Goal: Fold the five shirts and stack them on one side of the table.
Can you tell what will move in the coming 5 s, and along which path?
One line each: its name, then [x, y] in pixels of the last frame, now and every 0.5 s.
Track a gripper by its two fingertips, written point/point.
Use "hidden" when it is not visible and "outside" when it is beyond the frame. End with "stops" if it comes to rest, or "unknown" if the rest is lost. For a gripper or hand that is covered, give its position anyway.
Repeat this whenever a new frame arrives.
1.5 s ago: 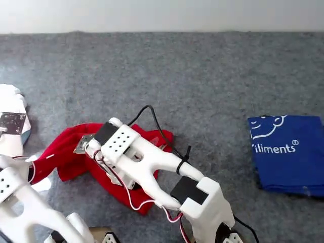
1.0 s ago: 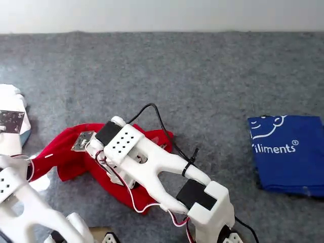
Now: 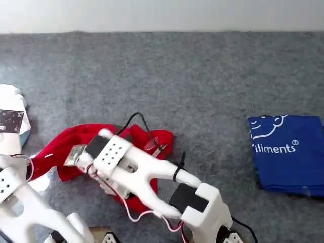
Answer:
red shirt: [109, 158] [109, 158] [109, 158] [109, 158] [109, 158] [109, 158] [105, 154] [101, 124] [140, 99] [180, 73] [175, 121]
left gripper: [19, 170]/[24, 169] [21, 165]/[26, 165] [23, 161]/[28, 161] [23, 158]/[28, 158] [23, 158]/[28, 158] [24, 159]/[29, 159] [24, 150]/[29, 149] [24, 90]/[29, 89] [21, 72]/[26, 71] [18, 55]/[23, 52] [4, 81]/[9, 77]
right gripper: [124, 190]/[136, 177] [125, 187]/[137, 175] [126, 184]/[138, 172] [133, 188]/[142, 177] [133, 195]/[139, 187] [138, 194]/[141, 190] [144, 165]/[147, 161] [181, 104]/[185, 99] [245, 57]/[250, 55] [309, 10]/[316, 10] [323, 84]/[323, 78]

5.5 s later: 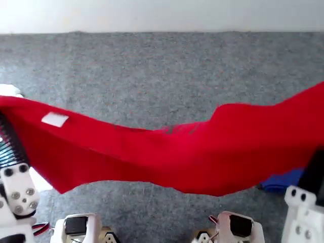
red shirt: [170, 147] [170, 134] [171, 120] [170, 109] [170, 118] [168, 131] [168, 138] [166, 139] stops
left gripper: [0, 111]/[3, 109] [25, 84]/[29, 81] [58, 64]/[62, 64] [77, 48]/[81, 50] [78, 72]/[81, 75] [79, 102]/[82, 104] [83, 127]/[86, 129] [90, 142]/[94, 144] [73, 136]/[85, 139] [98, 127]/[106, 129] [159, 133]/[168, 136]
right gripper: [319, 144]/[323, 143] [303, 80]/[308, 77] [266, 46]/[270, 41] [236, 34]/[239, 28] [226, 51]/[230, 46] [226, 89]/[229, 84] [235, 124]/[239, 119] [233, 147]/[237, 142] [235, 156]/[253, 137] [245, 164]/[263, 152] [280, 181]/[296, 180]

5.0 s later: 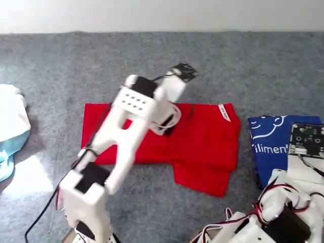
left gripper: [159, 133]/[168, 136] [187, 123]/[195, 127] [204, 119]/[213, 125] [206, 125]/[216, 133] [204, 130]/[217, 139] [199, 135]/[213, 144] [198, 137]/[208, 146] [199, 135]/[204, 139] [198, 128]/[202, 132] [203, 137]/[210, 143] [186, 136]/[193, 140]
right gripper: [280, 181]/[296, 180] [277, 184]/[292, 184] [274, 186]/[289, 186] [272, 188]/[287, 188] [270, 189]/[286, 189] stops

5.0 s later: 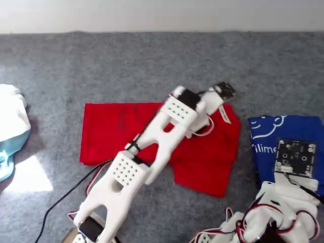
red shirt: [165, 139] [165, 139] [165, 139] [165, 139] [164, 138] [164, 137] [162, 135] [161, 134] [161, 134] [161, 134] [158, 133]
left gripper: [186, 136]/[193, 140] [187, 153]/[195, 162] [189, 171]/[197, 184] [191, 180]/[200, 195] [197, 178]/[202, 187] [207, 172]/[211, 176] [203, 156]/[207, 160] [191, 137]/[197, 143] [191, 136]/[198, 141] [198, 144]/[205, 149] [174, 150]/[181, 155]

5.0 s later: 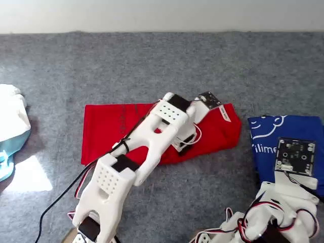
red shirt: [158, 133] [160, 134] [160, 134] [160, 134] [160, 134] [160, 134] [160, 134] [160, 133] [156, 132] [144, 130] [159, 128]
left gripper: [174, 150]/[181, 155] [184, 145]/[191, 150] [179, 147]/[186, 152] [167, 150]/[175, 155] [165, 141]/[173, 145] [127, 115]/[137, 116] [81, 127]/[101, 128] [88, 138]/[102, 138] [93, 132]/[97, 132] [82, 123]/[87, 122] [140, 119]/[144, 120]

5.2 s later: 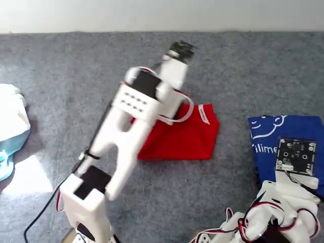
red shirt: [166, 128] [176, 130] [184, 132] [185, 134] stops
left gripper: [165, 117]/[169, 119] [190, 121]/[196, 124] [208, 126]/[215, 130] [195, 140]/[202, 144] [182, 154]/[189, 158] [200, 157]/[208, 162] [152, 115]/[160, 118] [96, 114]/[105, 115] [46, 127]/[55, 124] [30, 138]/[39, 135] [29, 141]/[38, 139]
right gripper: [270, 190]/[285, 190] [270, 190]/[285, 190] [270, 190]/[285, 190] [270, 190]/[285, 190] [270, 190]/[285, 190] [270, 190]/[285, 190] [268, 189]/[283, 189] [246, 173]/[261, 172] [228, 139]/[244, 135] [223, 115]/[241, 110] [222, 120]/[241, 116]

